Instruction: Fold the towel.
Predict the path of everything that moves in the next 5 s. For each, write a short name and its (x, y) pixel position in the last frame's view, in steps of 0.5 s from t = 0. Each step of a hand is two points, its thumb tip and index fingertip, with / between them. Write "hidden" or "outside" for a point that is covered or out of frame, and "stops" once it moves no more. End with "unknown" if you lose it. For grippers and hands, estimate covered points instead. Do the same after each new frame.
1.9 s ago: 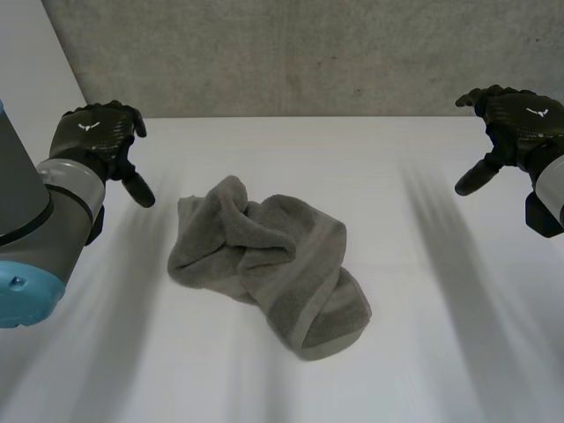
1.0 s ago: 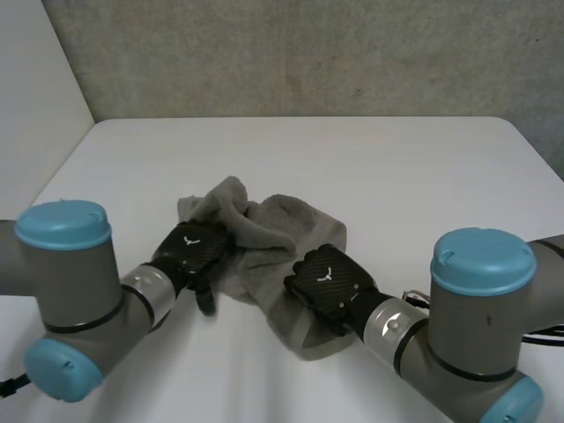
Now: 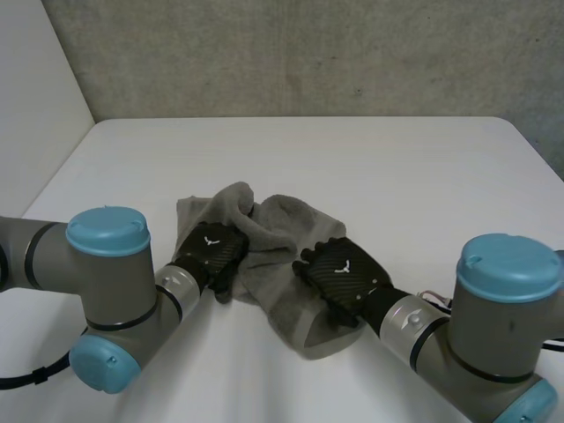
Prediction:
grey towel: (274, 259) (277, 244) (308, 232) (295, 216) (288, 207) (290, 206) (287, 204) (286, 204) (286, 202) (281, 200) (271, 202)
left hand: (224, 300)/(244, 251) (220, 277)/(238, 250) (190, 182)/(201, 169) (183, 176)/(193, 163) (165, 177)/(174, 164) (147, 196)/(159, 176) (154, 227)/(178, 189) (167, 255)/(191, 207) (174, 233)/(187, 204) (170, 217)/(180, 202) (150, 212)/(159, 201)
right hand: (345, 324)/(295, 266) (351, 261)/(323, 222) (423, 193)/(405, 174) (424, 178)/(409, 163) (428, 167)/(417, 155) (439, 180)/(425, 155) (448, 220)/(424, 165) (449, 258)/(416, 191) (446, 268)/(412, 203) (442, 268)/(409, 206) (434, 259)/(410, 214)

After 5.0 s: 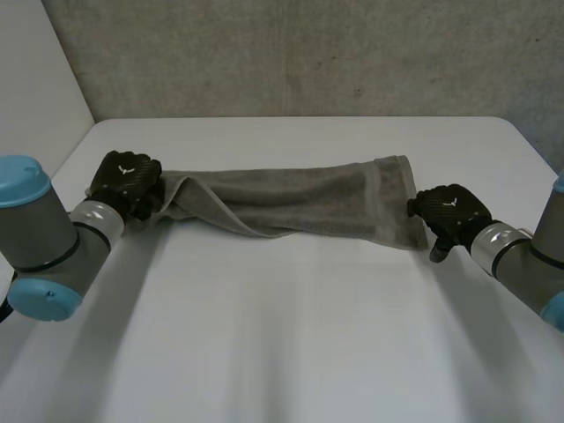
grey towel: (271, 202) (271, 204) (271, 204) (271, 204) (273, 206) (274, 207) (274, 208) (272, 208) (266, 209) (265, 211) (271, 214)
left hand: (150, 212)/(159, 201) (152, 217)/(160, 204) (153, 220)/(162, 206) (153, 219)/(161, 204) (153, 219)/(161, 204) (154, 221)/(162, 206) (154, 221)/(162, 206) (150, 211)/(157, 196) (139, 186)/(145, 170) (134, 179)/(139, 163) (138, 198)/(144, 182)
right hand: (434, 259)/(410, 214) (422, 253)/(401, 217) (418, 241)/(399, 219) (418, 242)/(399, 221) (418, 244)/(396, 212) (421, 251)/(397, 215) (422, 257)/(398, 221) (425, 241)/(404, 214) (438, 195)/(420, 175) (443, 178)/(427, 161) (436, 205)/(421, 185)

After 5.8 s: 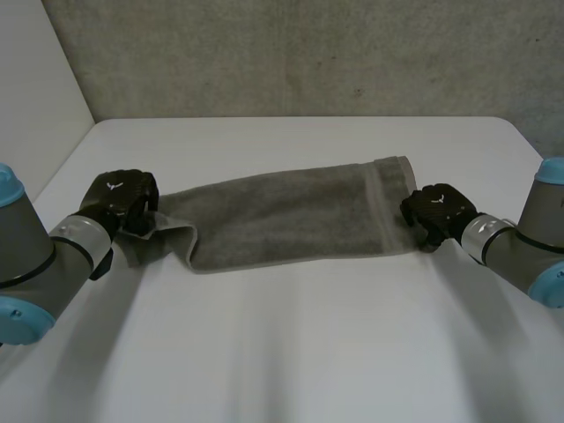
grey towel: (280, 219) (285, 215) (289, 212) (293, 209) (270, 125) (272, 152) (291, 199) (307, 218) (312, 212) stops
left hand: (145, 228)/(152, 212) (134, 200)/(142, 185) (123, 172)/(131, 157) (111, 144)/(121, 130) (114, 85)/(122, 71) (133, 147)/(141, 133) (143, 195)/(148, 180) (141, 201)/(146, 186) (155, 194)/(159, 167) (155, 207)/(158, 157) (156, 230)/(160, 177)
right hand: (426, 249)/(410, 224) (437, 200)/(421, 177) (449, 152)/(432, 130) (461, 103)/(442, 83) (439, 74)/(423, 50) (439, 150)/(422, 130) (456, 191)/(441, 174) (477, 186)/(464, 169) (463, 182)/(453, 149) (462, 206)/(442, 152) (473, 235)/(449, 199)

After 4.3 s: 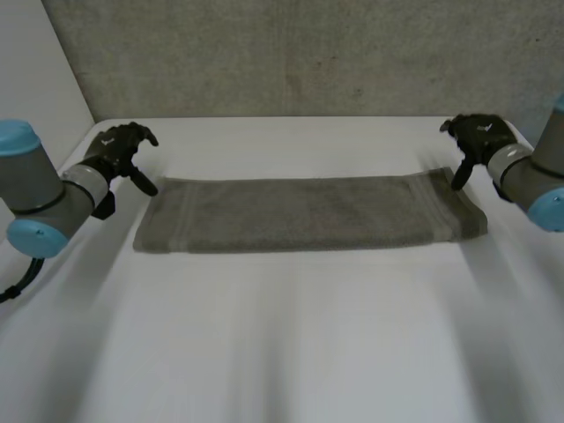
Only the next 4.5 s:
grey towel: (310, 213) (310, 213) (310, 214) (367, 221) (305, 222) (305, 222) (322, 226) (321, 229) (309, 233) (306, 237)
left hand: (155, 193)/(157, 145) (155, 227)/(159, 174) (158, 234)/(161, 181) (157, 234)/(161, 179) (156, 235)/(160, 181) (187, 243)/(196, 186) (195, 245)/(206, 188) (195, 234)/(205, 176) (228, 212)/(239, 150) (265, 256)/(270, 202)
right hand: (455, 187)/(441, 130) (473, 235)/(443, 187) (471, 235)/(457, 217) (518, 175)/(504, 156) (251, 240)/(220, 205) (370, 263)/(339, 219) (416, 254)/(394, 223) (351, 236)/(324, 206) (346, 247)/(304, 186) (362, 271)/(331, 207)

